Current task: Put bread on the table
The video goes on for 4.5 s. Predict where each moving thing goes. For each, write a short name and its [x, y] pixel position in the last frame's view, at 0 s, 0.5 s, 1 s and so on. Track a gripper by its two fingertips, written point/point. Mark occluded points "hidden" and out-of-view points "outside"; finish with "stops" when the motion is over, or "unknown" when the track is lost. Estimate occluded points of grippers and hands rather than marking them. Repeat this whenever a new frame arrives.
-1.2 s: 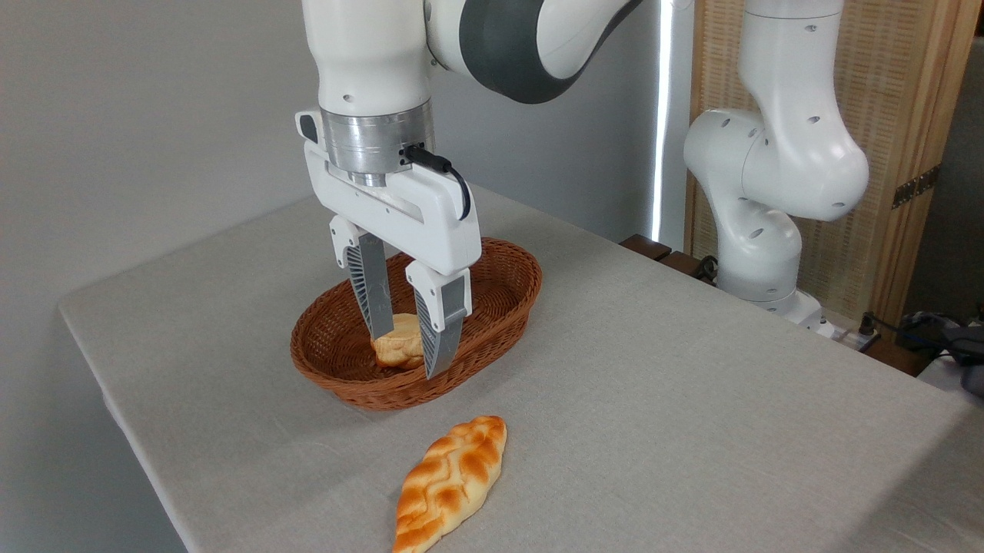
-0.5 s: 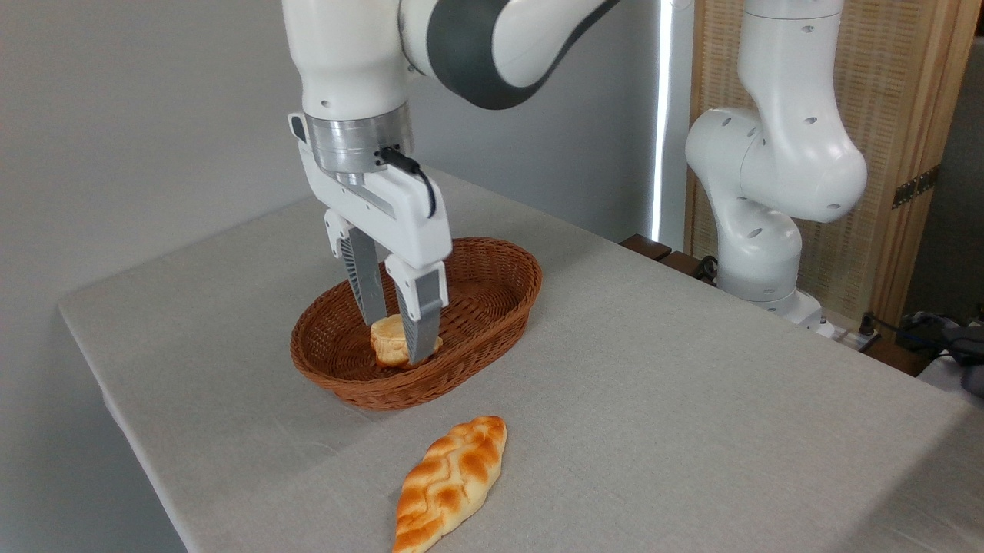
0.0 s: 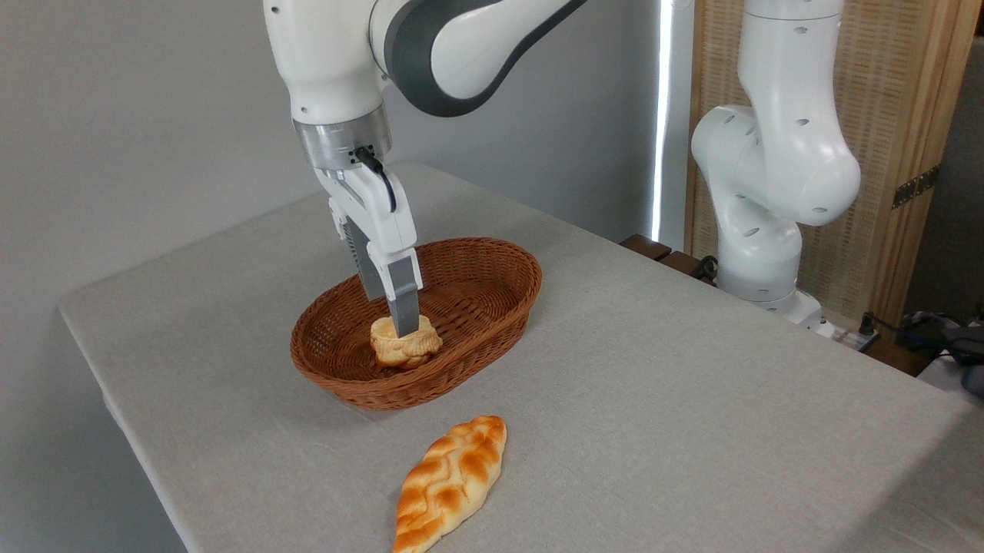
small round bread roll: [406, 341] [406, 341] [406, 341] [405, 341] [403, 341] [394, 334] [396, 330] [459, 360] [522, 380] [551, 404]
robot gripper: [374, 300]/[407, 335] [379, 307]/[410, 343] [384, 315]/[412, 350] [389, 322]/[413, 353] [391, 324]/[410, 349] [382, 316]/[401, 339] [382, 310]/[405, 334] [438, 337]/[475, 365] [496, 360]/[539, 389] [502, 365]/[557, 399]

